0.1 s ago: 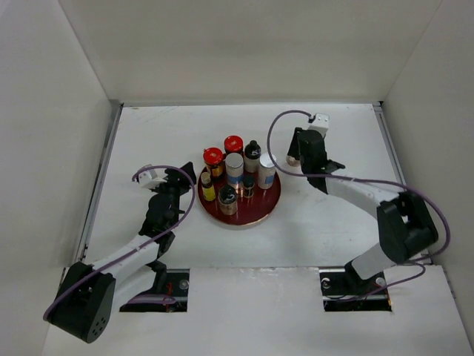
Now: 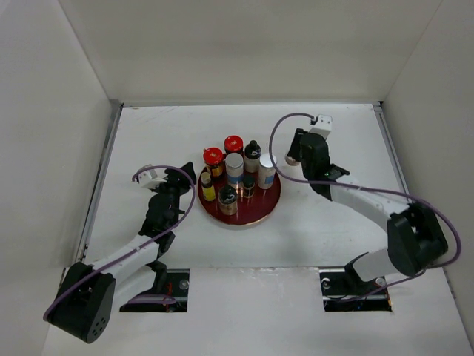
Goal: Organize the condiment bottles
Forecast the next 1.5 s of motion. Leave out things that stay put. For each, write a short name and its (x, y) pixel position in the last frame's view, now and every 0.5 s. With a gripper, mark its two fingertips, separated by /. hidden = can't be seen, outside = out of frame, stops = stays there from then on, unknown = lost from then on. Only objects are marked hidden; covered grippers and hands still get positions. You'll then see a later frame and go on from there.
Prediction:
small pale spice jar: (293, 156) (279, 174) (265, 191) (255, 202)
robot's right gripper: (293, 142)/(306, 144) (275, 184)/(288, 182) (253, 190)/(266, 187) (249, 190)/(266, 186)

